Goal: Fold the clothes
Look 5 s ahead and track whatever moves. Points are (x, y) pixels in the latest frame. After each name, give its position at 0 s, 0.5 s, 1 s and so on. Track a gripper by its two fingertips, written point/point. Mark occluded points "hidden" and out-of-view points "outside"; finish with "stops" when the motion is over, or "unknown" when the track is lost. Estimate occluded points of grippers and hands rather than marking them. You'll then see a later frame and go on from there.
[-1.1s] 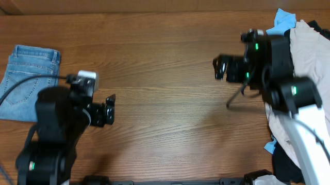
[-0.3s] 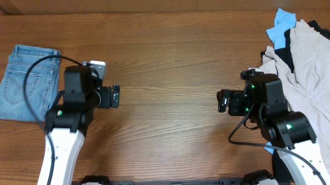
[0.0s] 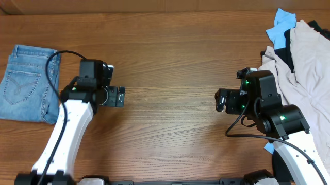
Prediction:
robot's left gripper: (94, 92)/(120, 95) (98, 99)/(122, 102) (98, 99)/(122, 102) (98, 99)/(122, 102) (98, 99)/(122, 102) (98, 99)/(122, 102) (98, 99)/(122, 102) (98, 99)/(122, 102) (94, 93)/(120, 96) (84, 96)/(113, 98) (87, 104)/(116, 106)
robot's right gripper: (216, 96)/(242, 97) (216, 96)/(242, 97) (219, 97)/(246, 97) (231, 108)/(260, 102) (232, 106)/(261, 100) (229, 107)/(256, 101) stops

